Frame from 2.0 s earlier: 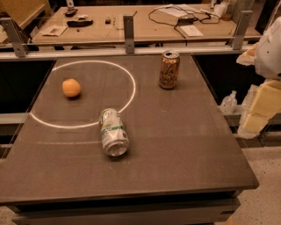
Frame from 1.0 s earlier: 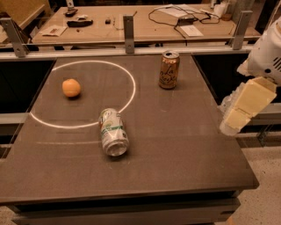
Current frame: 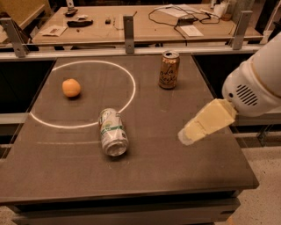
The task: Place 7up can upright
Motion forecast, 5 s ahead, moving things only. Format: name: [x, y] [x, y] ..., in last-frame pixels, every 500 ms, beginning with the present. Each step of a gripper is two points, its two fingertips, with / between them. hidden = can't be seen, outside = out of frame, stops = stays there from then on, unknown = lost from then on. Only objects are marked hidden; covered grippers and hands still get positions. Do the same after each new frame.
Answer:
white and green 7up can: [113, 132] [113, 132] [113, 132] [113, 132] [113, 132] [113, 132] [113, 132] [113, 132] [111, 133] [109, 135] [106, 133]
robot gripper with yellow fingers: [184, 139]/[213, 102] [167, 140]/[197, 107] [161, 139]/[191, 106] [137, 152]/[166, 115] [112, 164]/[142, 124] [91, 176]/[117, 131] [75, 182]/[105, 127] [76, 173]/[114, 123] [84, 168]/[117, 130] [93, 163]/[121, 137] [97, 159]/[121, 139]

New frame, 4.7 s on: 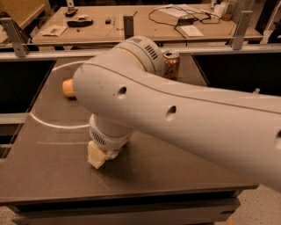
white and green 7up can: [108, 135] [105, 132] [109, 127] [116, 122] [122, 116] [106, 117] [96, 124] [91, 130] [91, 130] [102, 110] [110, 99]
robot gripper with yellow fingers: [95, 162]/[122, 140] [98, 157]/[120, 139] [104, 152]/[124, 134] [110, 147]/[132, 128] [116, 141]/[139, 122] [105, 142]/[125, 121] [101, 148]/[115, 127] [99, 153]/[111, 133] [100, 153]/[112, 132] [111, 132]/[120, 112] [119, 120]/[127, 101]

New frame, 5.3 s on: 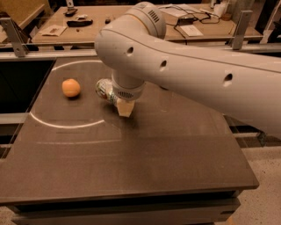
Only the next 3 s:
white and green 7up can: [114, 94] [118, 94] [123, 92] [125, 90] [126, 90] [123, 105] [122, 116]
robot gripper with yellow fingers: [124, 115]/[130, 96] [129, 114]/[135, 96] [132, 112]/[139, 93] [133, 110]/[141, 91] [133, 111]/[142, 90] [127, 126]/[144, 87] [125, 131]/[144, 87]

